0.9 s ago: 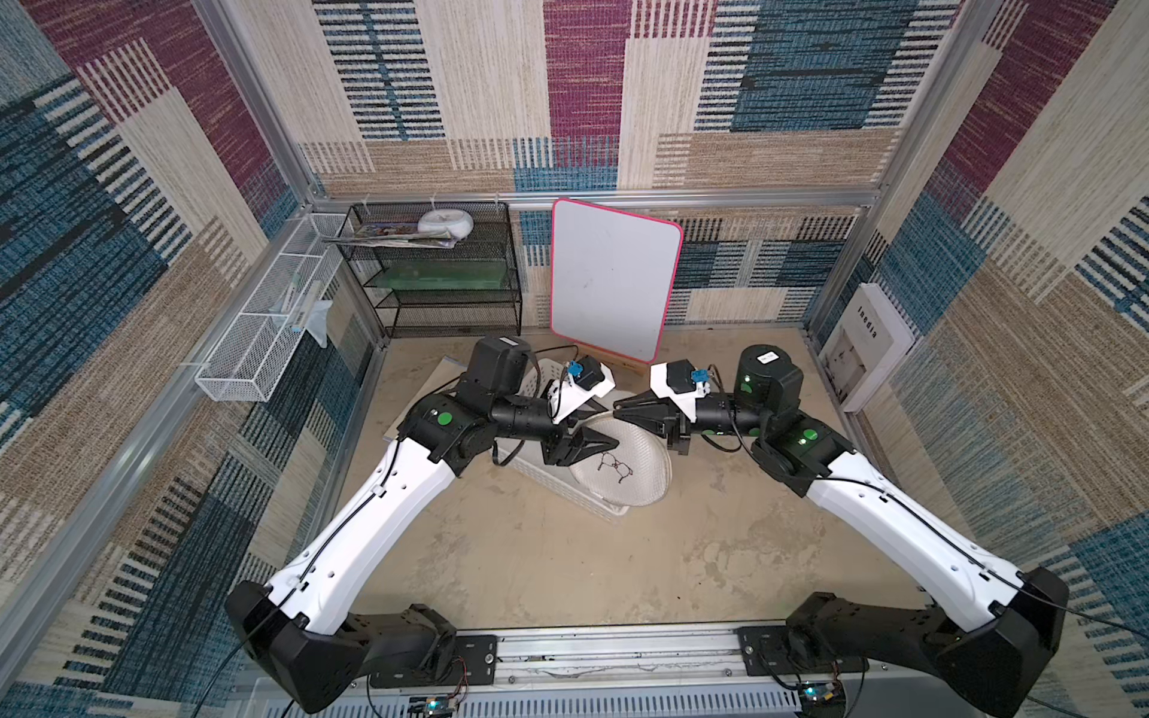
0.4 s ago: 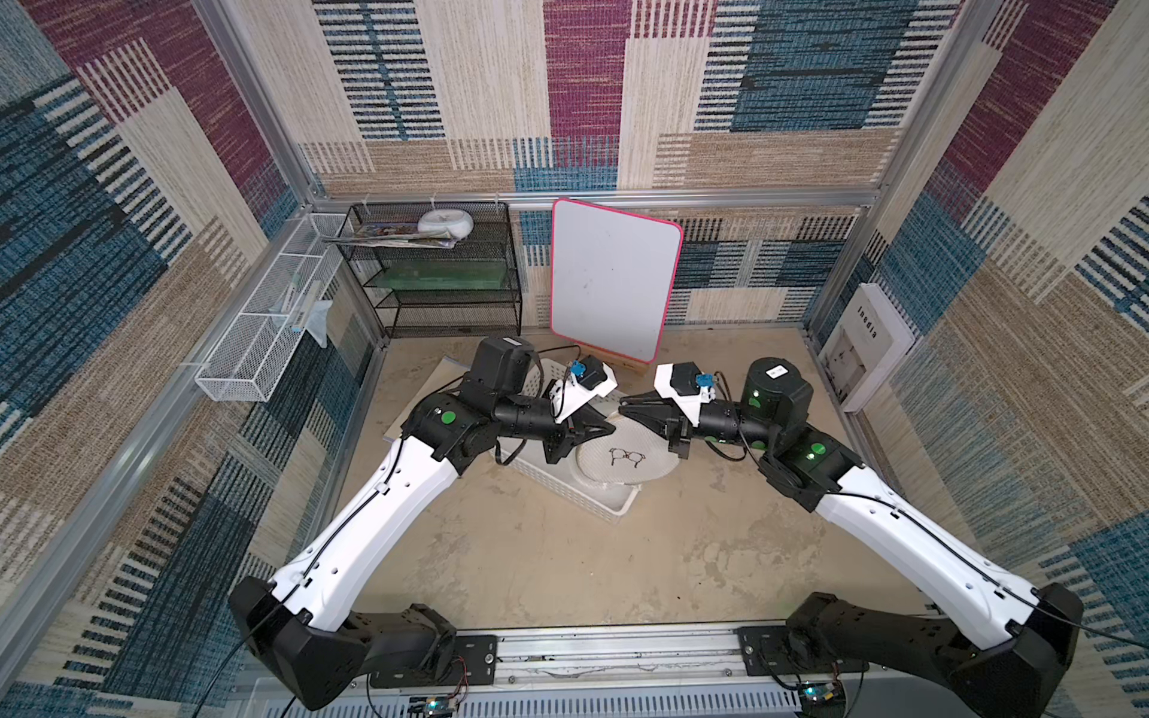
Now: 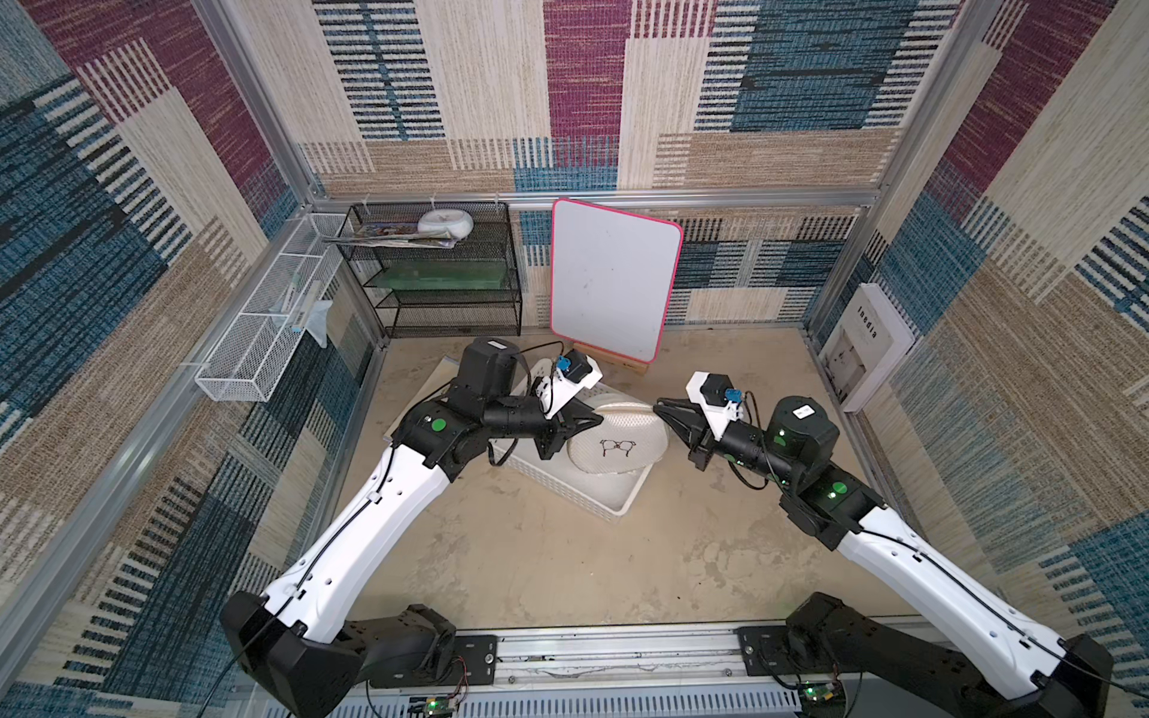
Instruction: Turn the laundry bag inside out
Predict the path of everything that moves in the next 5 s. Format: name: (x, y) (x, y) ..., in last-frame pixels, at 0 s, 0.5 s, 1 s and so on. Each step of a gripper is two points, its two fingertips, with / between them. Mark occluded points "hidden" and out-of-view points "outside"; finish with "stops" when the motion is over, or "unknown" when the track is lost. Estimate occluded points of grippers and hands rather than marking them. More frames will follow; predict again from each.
white mesh laundry bag: (612, 442) (607, 433) (628, 438) (608, 467) (608, 447) (607, 427) (623, 429) (646, 437) (648, 433) (628, 416) (622, 406)
robot's left gripper: (598, 417)/(600, 420) (587, 407)/(589, 411) (593, 408)/(607, 442) (596, 411)/(608, 443) (603, 429)/(604, 430) (595, 424)/(597, 427) (590, 413)/(592, 416) (593, 396)/(608, 436) (610, 408)/(626, 439) (603, 404)/(623, 432) (596, 403)/(618, 432)
robot's right gripper: (656, 405)/(659, 402) (657, 398)/(660, 394) (623, 404)/(624, 399) (606, 419)/(606, 413) (603, 417)/(603, 412) (657, 397)/(659, 394) (675, 403)/(677, 400) (657, 397)/(658, 394) (630, 396)/(631, 394) (607, 385)/(608, 382) (613, 368)/(615, 367)

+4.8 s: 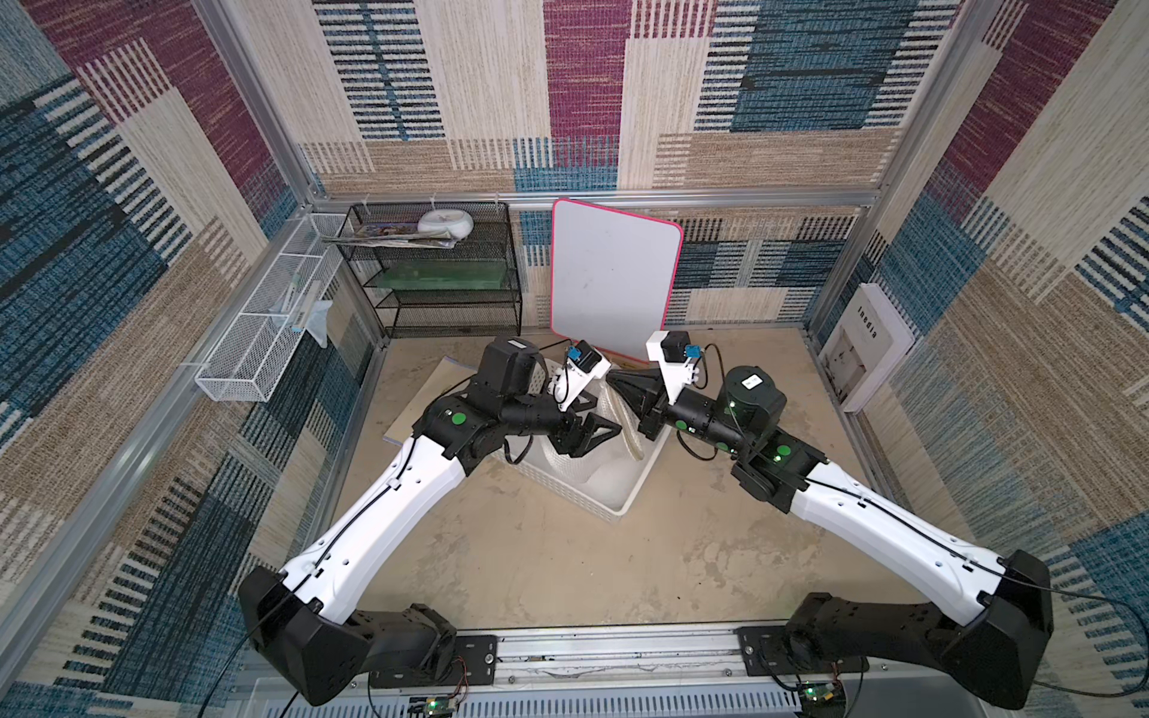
white mesh laundry bag: (623, 411) (621, 399) (619, 388) (619, 390) (627, 398) (653, 413) (658, 422) (674, 407) (704, 397) (728, 406) (738, 431)
robot's left gripper: (599, 404)/(620, 430) (596, 401)/(623, 430) (600, 389)/(618, 404) (602, 395)/(605, 398) (610, 400)/(612, 402) (635, 403)/(637, 404) (634, 409)/(635, 411) (632, 402)/(637, 407) (571, 381)/(609, 395) (495, 400)/(542, 397) (458, 408)/(506, 397)
robot's right gripper: (608, 376)/(610, 374) (612, 359)/(614, 358) (600, 353)/(602, 352) (619, 343)/(621, 342) (632, 346)/(657, 334) (697, 390)/(723, 380) (696, 415)/(712, 410) (698, 407)/(699, 406) (738, 373)/(740, 374) (746, 403)/(747, 405) (794, 399)/(814, 424)

